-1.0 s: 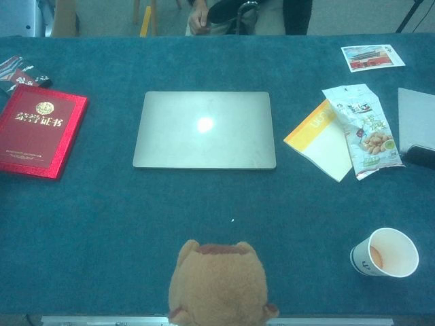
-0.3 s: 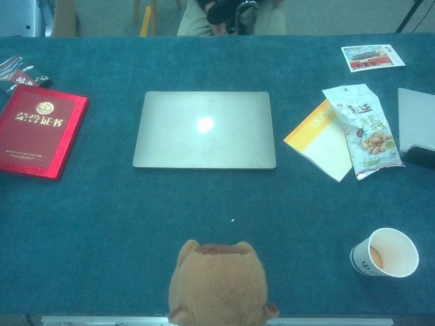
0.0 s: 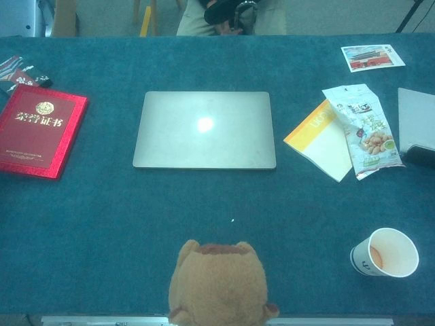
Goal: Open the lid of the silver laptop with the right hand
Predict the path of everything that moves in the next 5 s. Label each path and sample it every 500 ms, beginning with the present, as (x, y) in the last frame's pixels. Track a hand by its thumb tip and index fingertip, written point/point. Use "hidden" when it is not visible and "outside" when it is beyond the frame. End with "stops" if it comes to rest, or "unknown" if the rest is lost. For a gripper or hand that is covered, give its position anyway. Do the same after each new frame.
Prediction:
silver laptop: (205, 130) (205, 130) (205, 130) (205, 130) (205, 130) (204, 128) (202, 123) (200, 120) stops
right robot hand: outside (307, 128)/(279, 44) (240, 150)/(200, 81) (220, 167)/(178, 107) (206, 172)/(166, 118) (197, 168)/(160, 118) (191, 158)/(158, 118) (187, 143)/(154, 106) (186, 124)/(152, 83) (185, 111)/(150, 69) (186, 109)/(150, 66)
left robot hand: outside outside outside outside outside outside outside outside (5, 147)/(34, 121) (41, 158)/(72, 131) (91, 172)/(123, 144)

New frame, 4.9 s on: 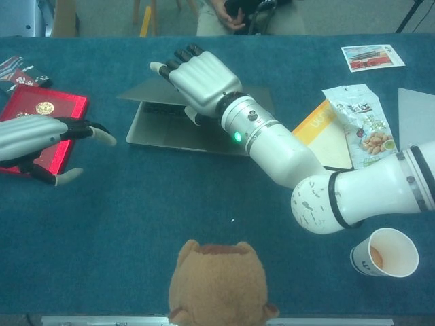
silver laptop: (199, 118) (200, 119) (199, 118) (199, 113) (201, 95) (203, 81) (205, 77) stops
right robot hand: (186, 109)/(150, 66) (186, 109)/(150, 66) (188, 103)/(153, 59) (197, 86)/(164, 41) (224, 47)/(200, 10) (252, 21)/(233, 0) (264, 13)/(244, 0) (265, 1)/(254, 0) (374, 0)/(366, 0) outside outside
left robot hand: (82, 170)/(115, 143) (114, 175)/(145, 148) (123, 174)/(152, 150) (129, 173)/(156, 150) (129, 173)/(156, 150) (129, 173)/(156, 150) (127, 173)/(154, 150) (111, 150)/(136, 123) (50, 111)/(71, 76) outside outside

